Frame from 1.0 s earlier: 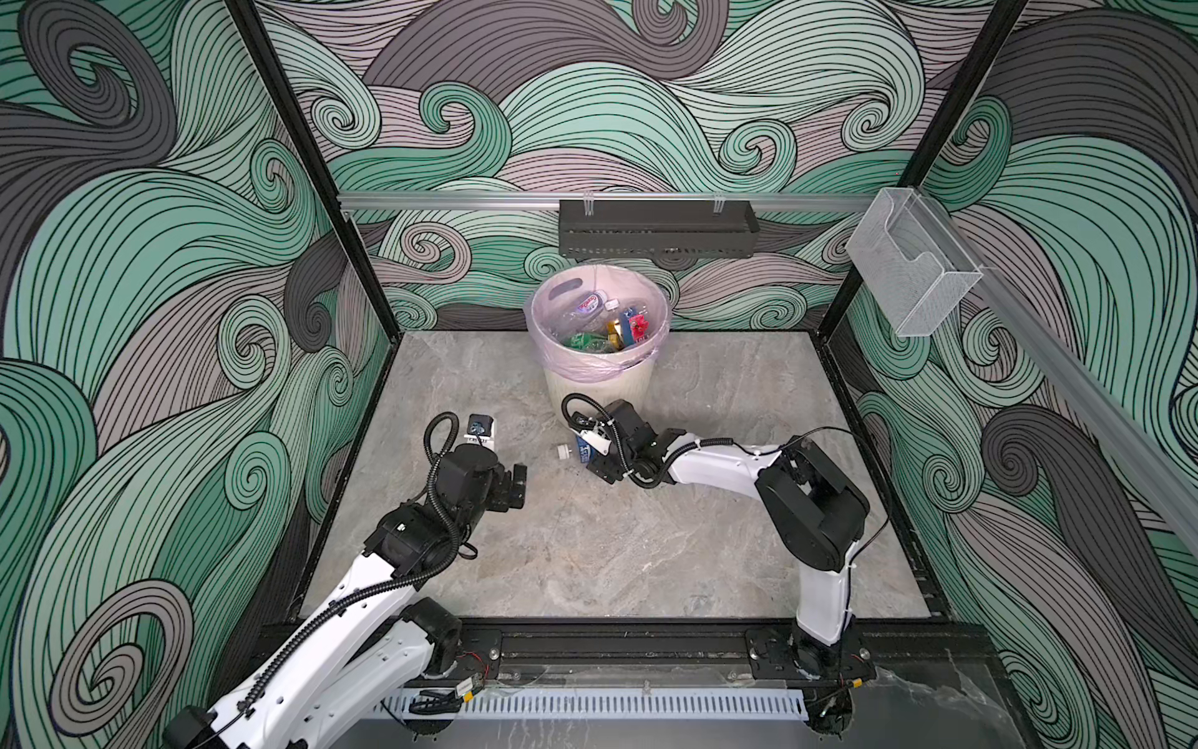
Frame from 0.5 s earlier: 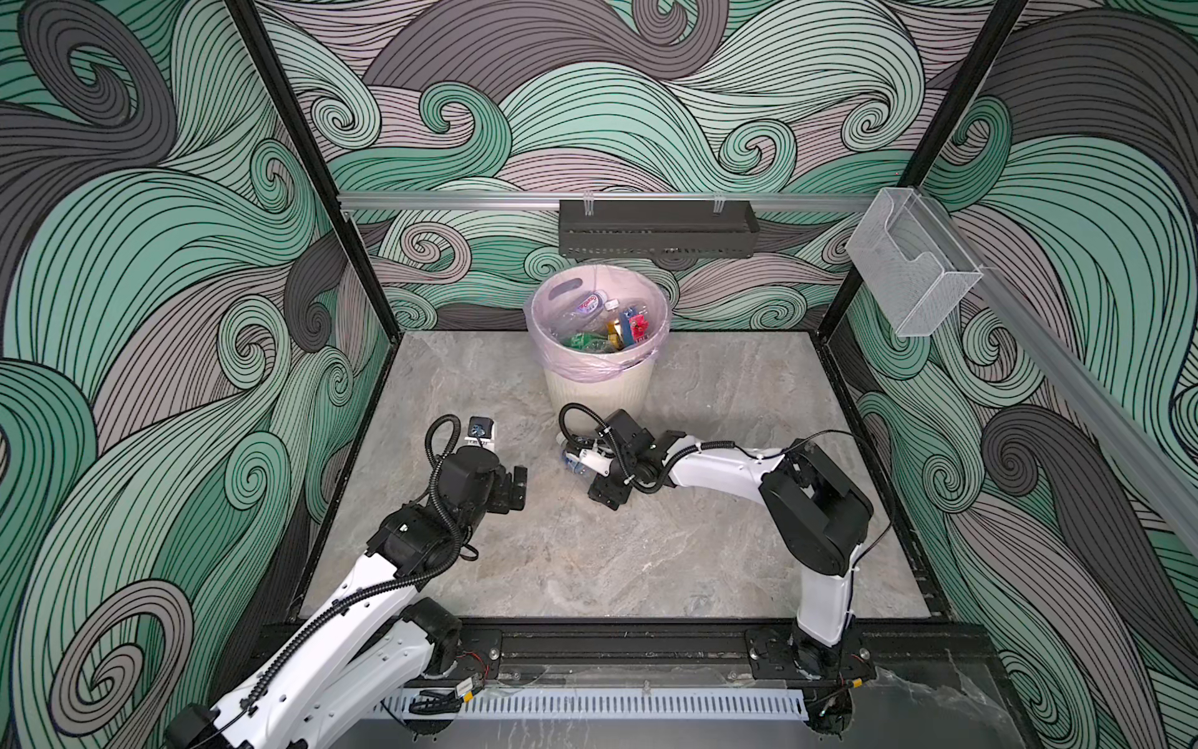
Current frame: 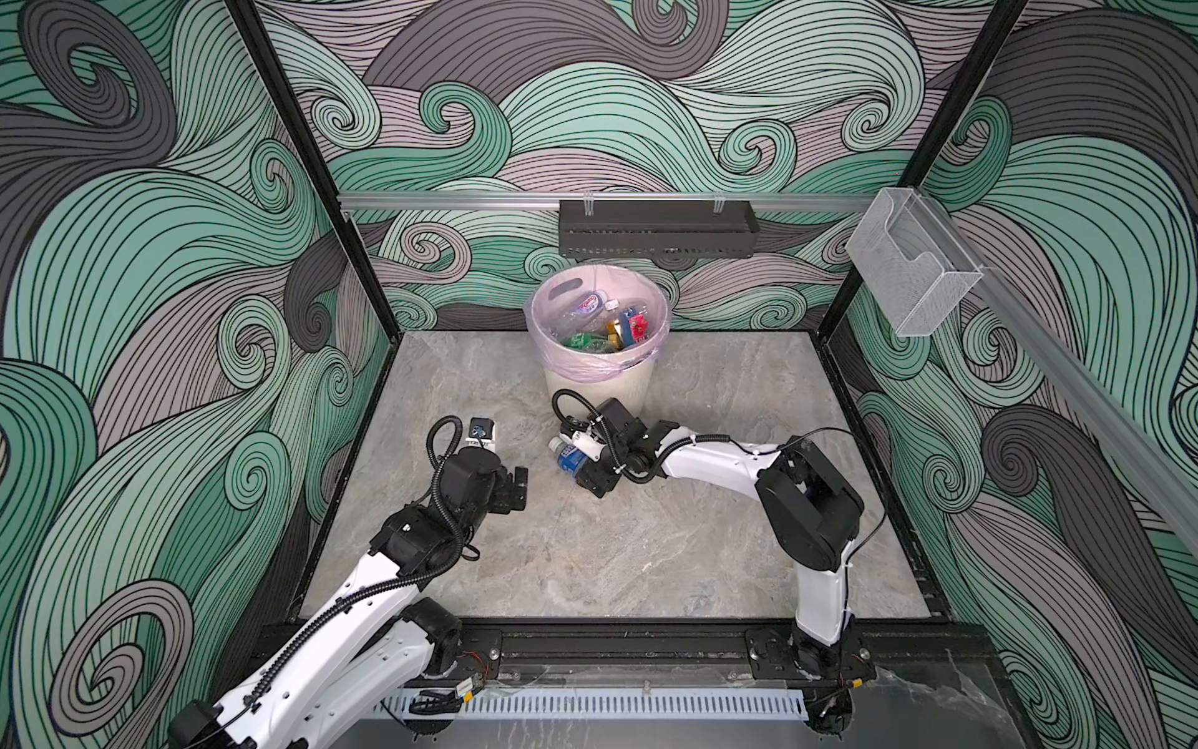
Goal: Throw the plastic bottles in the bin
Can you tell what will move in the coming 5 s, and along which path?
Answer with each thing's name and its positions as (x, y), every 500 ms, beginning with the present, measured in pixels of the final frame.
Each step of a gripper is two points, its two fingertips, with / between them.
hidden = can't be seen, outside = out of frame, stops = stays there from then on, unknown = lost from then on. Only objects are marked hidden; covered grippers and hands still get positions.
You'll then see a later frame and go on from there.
clear bottle with blue label: (578, 466) (583, 467) (600, 471) (633, 474) (637, 428) (602, 319) (596, 303) stops
robot's left gripper: (470, 464)/(522, 468) (470, 463)/(522, 467) (470, 462)/(522, 466) (478, 465)/(528, 469) (482, 463)/(532, 468) (478, 464)/(528, 469) (479, 462)/(530, 469) (466, 444)/(518, 447) (419, 456)/(469, 444) (409, 452)/(455, 438) (429, 441)/(474, 433)
robot's right gripper: (579, 482)/(599, 453) (581, 484)/(598, 465) (595, 486)/(613, 467) (633, 492)/(653, 475) (647, 478)/(670, 462) (592, 285)/(633, 267) (614, 338)/(659, 314) (673, 370)/(722, 349) (733, 420)/(785, 417) (763, 442)/(812, 450) (750, 433)/(796, 438)

